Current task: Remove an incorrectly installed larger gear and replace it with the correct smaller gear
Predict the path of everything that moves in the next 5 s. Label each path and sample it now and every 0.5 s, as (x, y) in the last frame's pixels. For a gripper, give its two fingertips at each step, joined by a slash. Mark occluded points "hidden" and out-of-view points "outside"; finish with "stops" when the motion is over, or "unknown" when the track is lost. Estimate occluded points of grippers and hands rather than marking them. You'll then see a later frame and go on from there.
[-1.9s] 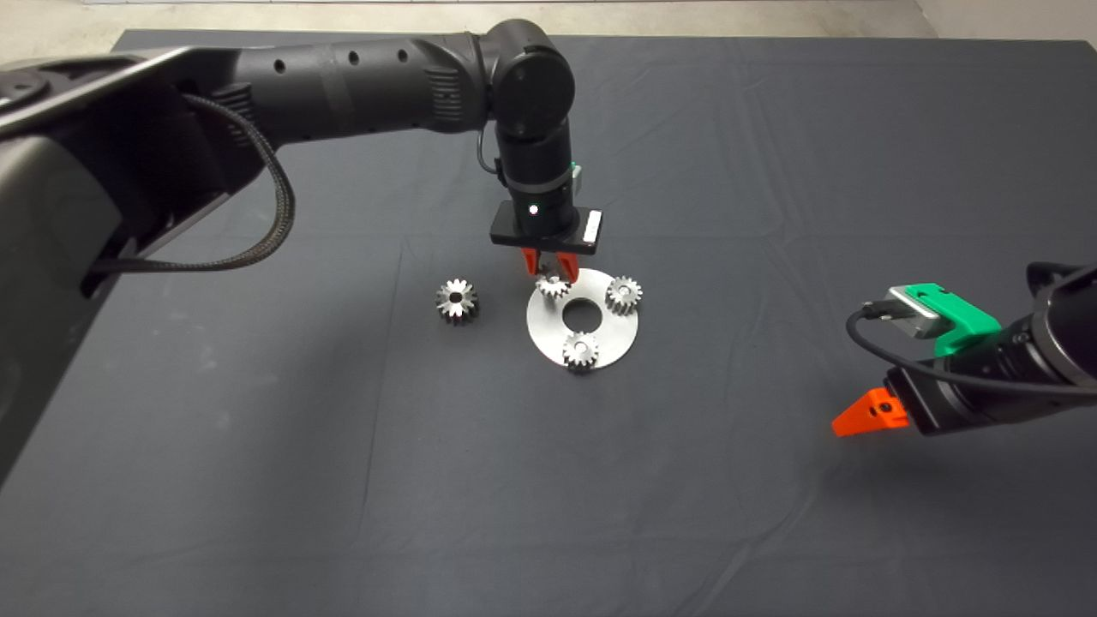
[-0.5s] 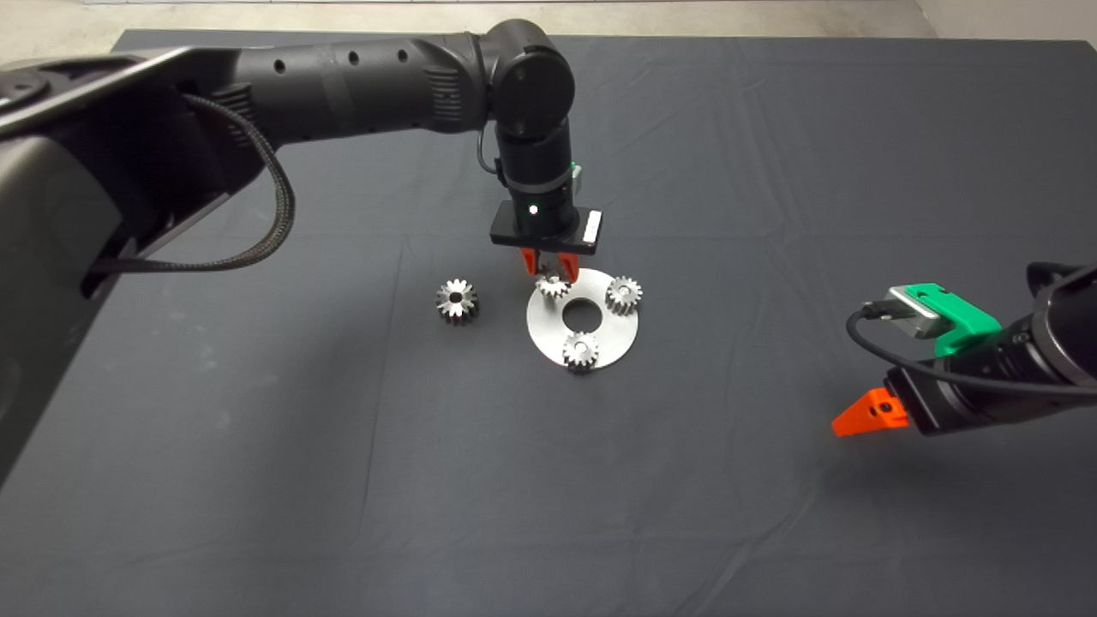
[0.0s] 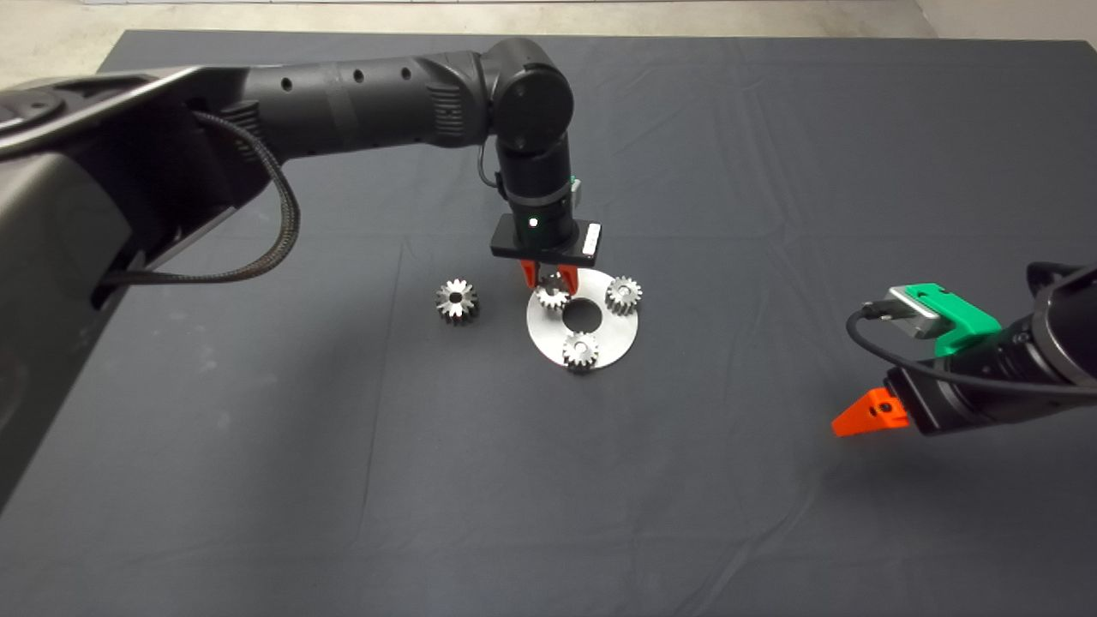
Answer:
silver metal gear: (554, 291) (554, 291) (554, 291) (565, 298) (568, 300) (545, 287) (528, 278) (539, 279) (549, 278) (553, 282) (550, 288)
robot's left gripper: (549, 287)/(567, 289) (549, 287)/(567, 289) (551, 287)/(565, 289) (554, 285)/(568, 286) (569, 298)/(584, 300) (538, 276)/(552, 277) (527, 273)/(541, 275) (539, 271)/(553, 272) (546, 270)/(560, 271) (550, 276)/(564, 276) (548, 281)/(562, 281)
robot's right gripper: (846, 431)/(931, 420) (846, 431)/(931, 420) (846, 431)/(931, 419) (846, 431)/(930, 419) (814, 423)/(896, 410) (809, 422)/(889, 408) (808, 426)/(888, 412) (810, 426)/(890, 412) stops

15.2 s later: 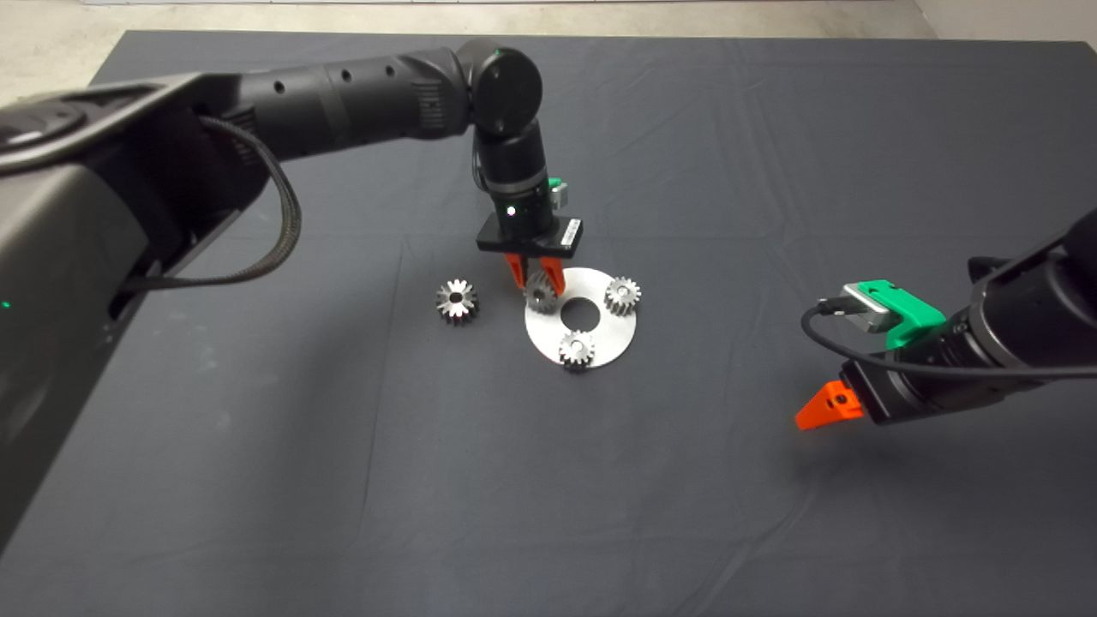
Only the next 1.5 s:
silver metal gear: (540, 293) (540, 300) (534, 271) (528, 240)
small silver gear: (576, 350) (576, 350) (568, 341) (560, 333)
robot's left gripper: (534, 286)/(551, 287) (533, 297)/(551, 299) (530, 294)/(548, 294) (521, 240)/(539, 240)
robot's right gripper: (810, 425)/(890, 412) (810, 425)/(891, 412) (812, 422)/(893, 410) (812, 401)/(894, 394)

